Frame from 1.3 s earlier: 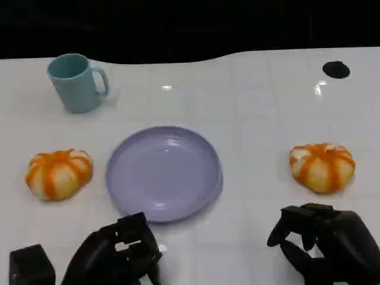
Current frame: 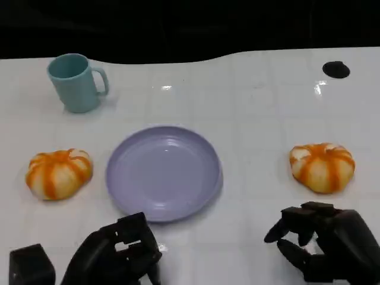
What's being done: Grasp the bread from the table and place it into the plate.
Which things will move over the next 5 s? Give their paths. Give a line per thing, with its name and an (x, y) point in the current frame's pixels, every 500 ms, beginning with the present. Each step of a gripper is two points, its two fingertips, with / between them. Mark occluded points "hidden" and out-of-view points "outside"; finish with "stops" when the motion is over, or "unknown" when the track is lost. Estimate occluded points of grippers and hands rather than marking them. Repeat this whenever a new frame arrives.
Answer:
orange striped bread bun: (322, 168) (322, 168) (322, 168) (322, 168) (322, 168) (322, 168) (322, 160) (314, 147) (264, 137) (203, 141) (183, 152)
left gripper: (159, 284)/(160, 255) (159, 284)/(161, 255) (159, 284)/(161, 255) (160, 284)/(161, 255) (160, 284)/(163, 255) (161, 284)/(164, 256) (161, 284)/(164, 256) (162, 284)/(164, 256) (163, 284)/(165, 256) (164, 284)/(167, 257) (164, 284)/(168, 259)
right gripper: (278, 242)/(265, 240) (283, 228)/(268, 198) (296, 218)/(280, 160) (309, 199)/(293, 138) (314, 191)/(297, 135) (313, 191)/(296, 147) (307, 183)/(294, 149) (291, 170)/(283, 144) (246, 162)/(237, 139) (190, 167)/(181, 146) (175, 181)/(156, 152)

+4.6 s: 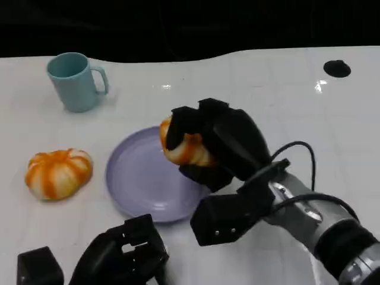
orange striped bread bun: (191, 141) (181, 154) (159, 188) stops
right gripper: (179, 169)/(169, 148) (173, 184)/(153, 153) (166, 180)/(141, 131) (172, 187)/(146, 131) (186, 191)/(167, 145) (226, 185)/(211, 165) (261, 184)/(249, 185) (272, 206)/(261, 207) (279, 221)/(268, 221) (280, 223)/(269, 223) (281, 224)/(270, 224)

